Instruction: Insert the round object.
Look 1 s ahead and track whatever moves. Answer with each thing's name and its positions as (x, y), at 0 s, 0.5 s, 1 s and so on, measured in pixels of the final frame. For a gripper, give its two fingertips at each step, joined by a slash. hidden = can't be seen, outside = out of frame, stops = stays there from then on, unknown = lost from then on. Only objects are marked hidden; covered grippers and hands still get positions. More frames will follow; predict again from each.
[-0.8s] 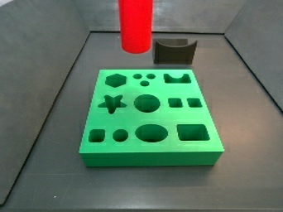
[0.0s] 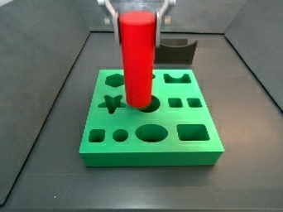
red cylinder: (138, 58) (147, 70) (149, 80)
robot gripper: (118, 44)/(157, 46) (130, 59)/(166, 60) (132, 72)/(167, 73)

